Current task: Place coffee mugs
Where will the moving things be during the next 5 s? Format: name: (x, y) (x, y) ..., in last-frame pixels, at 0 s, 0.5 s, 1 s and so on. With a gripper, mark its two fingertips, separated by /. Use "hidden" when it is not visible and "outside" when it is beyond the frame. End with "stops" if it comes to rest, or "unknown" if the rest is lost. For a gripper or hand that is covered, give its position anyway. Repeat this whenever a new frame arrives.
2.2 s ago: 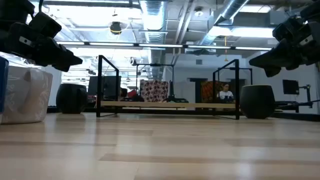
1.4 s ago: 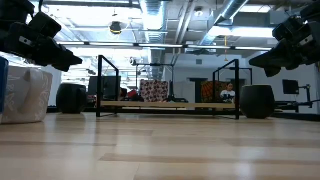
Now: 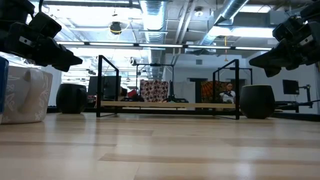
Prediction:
robot's left gripper: (81, 61)/(81, 61) (81, 61)/(81, 61) (81, 61)/(81, 61) (81, 61)/(81, 61) (81, 61)/(81, 61) (81, 61)/(81, 61) (81, 61)/(81, 61) (81, 61)/(81, 61) (81, 61)/(81, 61) (82, 61)/(82, 61) (90, 8)/(90, 8)

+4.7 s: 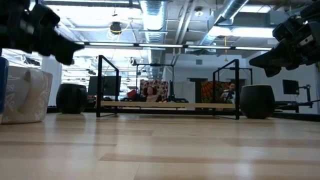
black rounded mug: (72, 98) (72, 98) (72, 98) (70, 98) (67, 98) (65, 98) (71, 78) (81, 63) (105, 70) (129, 77) (135, 85)
robot's left gripper: (84, 42)/(84, 42) (101, 21)/(102, 19) (84, 56)/(89, 55) (76, 77)/(81, 78) (76, 84)/(80, 85) (72, 91)/(76, 93) (73, 82)/(74, 82) (87, 43)/(87, 43) (125, 25)/(125, 25) (141, 60)/(141, 60) (138, 78)/(138, 78)

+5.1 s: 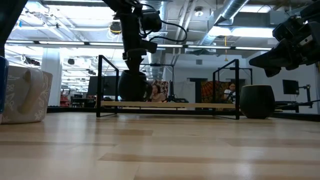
robot's left gripper: (137, 79)/(137, 79) (136, 79)/(136, 79) (139, 74)/(139, 74) (137, 74)/(137, 74) (137, 75)/(137, 74) (135, 75)/(137, 75) (134, 75)/(138, 74) (144, 58)/(148, 56) (159, 18)/(161, 15) (135, 3)/outside (132, 9)/(130, 5)

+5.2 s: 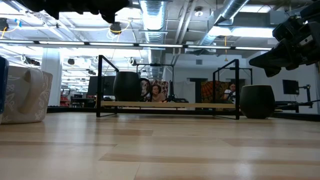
black rounded mug: (257, 102) (257, 102) (257, 102) (257, 102) (257, 102) (257, 102) (246, 80) (227, 43) (196, 42) (173, 67) (168, 80)
robot's left gripper: (129, 1)/outside (127, 5)/(124, 0) (120, 4)/outside (120, 6)/(118, 2) stops
robot's right gripper: (250, 64)/(249, 65) (247, 26)/(246, 28) (239, 30)/(239, 32) (255, 72)/(265, 72) (257, 91)/(267, 90) (258, 96)/(267, 96) (258, 81)/(259, 80) (241, 34)/(242, 34) (198, 40)/(199, 40) (176, 63)/(176, 63) (176, 72)/(177, 72)

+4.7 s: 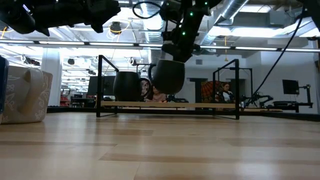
black rounded mug: (168, 77) (167, 81) (167, 86) (166, 87) (167, 87) (167, 87) (169, 87) (169, 87) (169, 87) (168, 87) (166, 87)
robot's left gripper: (120, 7)/(119, 3) (120, 8)/(119, 3) (120, 7)/(119, 3) (120, 7)/(119, 3) (120, 8)/(119, 3) (120, 8)/(119, 4) (121, 9)/(119, 4) (121, 10)/(119, 5) (121, 13)/(120, 8) stops
robot's right gripper: (175, 70)/(176, 70) (175, 76)/(176, 76) (173, 79)/(175, 78) (171, 78)/(173, 78) (170, 78)/(174, 77) (168, 77)/(174, 77) (169, 75)/(174, 75) (173, 59)/(178, 59) (193, 73)/(194, 73) (186, 84)/(186, 84) (182, 85)/(182, 85)

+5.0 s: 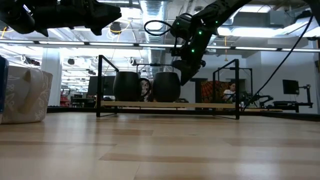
white mug with blue flowers: hidden hidden hidden hidden hidden hidden hidden (269, 29) (223, 38) (197, 69) (197, 88)
robot's right gripper: (182, 85)/(182, 85) (186, 78)/(186, 78) (202, 32)/(202, 33) outside/(277, 15) outside outside outside outside (194, 25)/(194, 26) (197, 67)/(197, 67) (197, 82)/(197, 82)

